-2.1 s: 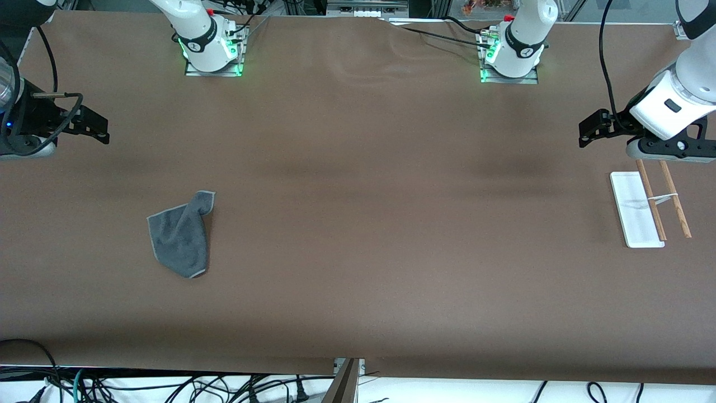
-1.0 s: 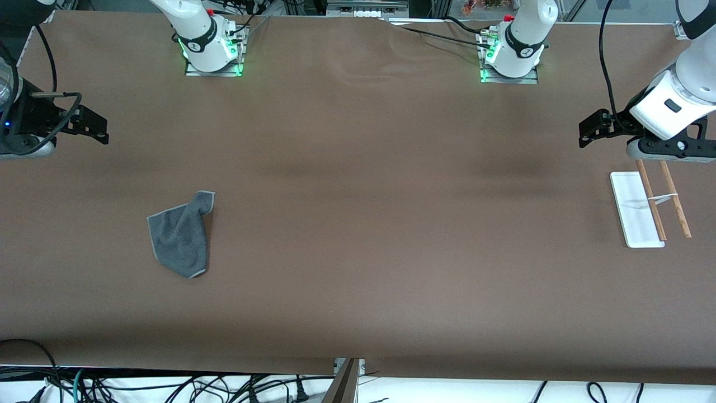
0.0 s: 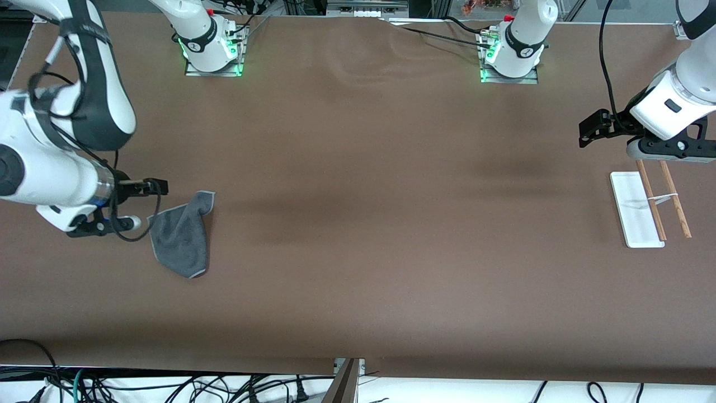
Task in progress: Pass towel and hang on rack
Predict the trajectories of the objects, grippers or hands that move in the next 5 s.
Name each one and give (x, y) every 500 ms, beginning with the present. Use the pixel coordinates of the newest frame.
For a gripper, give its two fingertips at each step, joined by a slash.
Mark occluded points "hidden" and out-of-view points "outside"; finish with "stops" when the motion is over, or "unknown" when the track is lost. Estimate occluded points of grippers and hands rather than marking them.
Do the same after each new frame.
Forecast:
grey towel: (182, 234) (182, 234) (182, 234) (182, 234) (182, 234) (184, 234) (194, 232) (205, 231) (241, 230) (281, 225) (308, 220)
robot's left gripper: (582, 143)/(626, 146) (582, 143)/(626, 146) (582, 143)/(626, 146) (582, 143)/(626, 146) (582, 143)/(626, 146) (582, 143)/(626, 146) (582, 143)/(626, 146) (582, 143)/(626, 146) (583, 143)/(627, 146) (579, 145)/(622, 150) (548, 160)/(579, 166)
robot's right gripper: (125, 195)/(163, 190) (152, 209)/(185, 205) (166, 216)/(196, 212) (173, 213)/(203, 209) (175, 216)/(205, 212) (187, 215)/(200, 214) (191, 218)/(192, 217) (189, 221)/(190, 221) (222, 219)/(224, 219) (270, 207)/(272, 207) (318, 200)/(320, 200)

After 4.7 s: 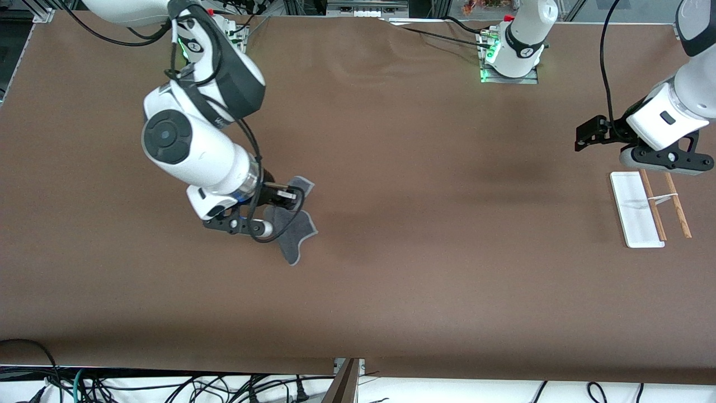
grey towel: (293, 223) (315, 219) (337, 215) (358, 211) (364, 209) (367, 208) (367, 208) (375, 202) (402, 196) (434, 213) (494, 210)
robot's left gripper: (577, 147)/(619, 153) (527, 169)/(553, 174) (466, 182)/(482, 185) (402, 186)/(410, 190) (394, 188)/(399, 192) (391, 178)/(396, 182) (386, 170)/(388, 172) (389, 173)/(389, 173) (390, 174)/(391, 174) (440, 186)/(440, 186) (545, 188)/(545, 188)
robot's right gripper: (285, 205)/(286, 205) (328, 200)/(329, 200) (342, 202)/(344, 202) (357, 194)/(358, 195) (365, 191)/(367, 191) (366, 190)/(368, 190) (367, 190)/(368, 190) (366, 190)/(369, 191) (343, 192)/(370, 201) (274, 212)/(309, 217) (177, 214)/(216, 212)

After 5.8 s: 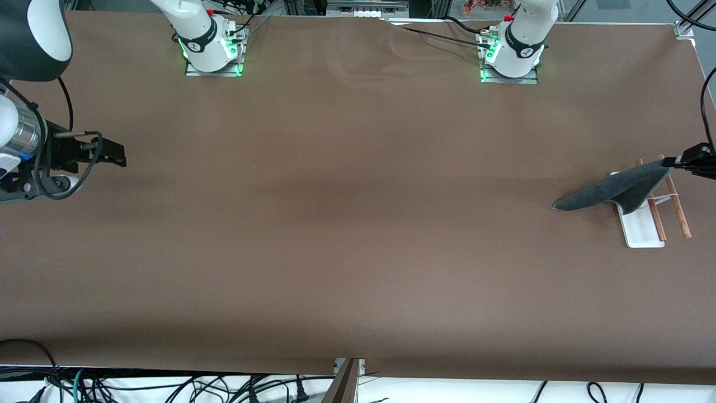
grey towel: (618, 189) (644, 186) (656, 186) (655, 188) (654, 189) (652, 189) (648, 190) stops
robot's left gripper: (664, 162)/(664, 163) (709, 162)/(710, 163) outside outside outside outside (703, 186)/(715, 194) outside (709, 199)/outside (643, 188)/(684, 192) (594, 151)/(637, 152)
robot's right gripper: (79, 169)/(123, 163) (78, 152)/(122, 146) (58, 139)/(106, 134) stops

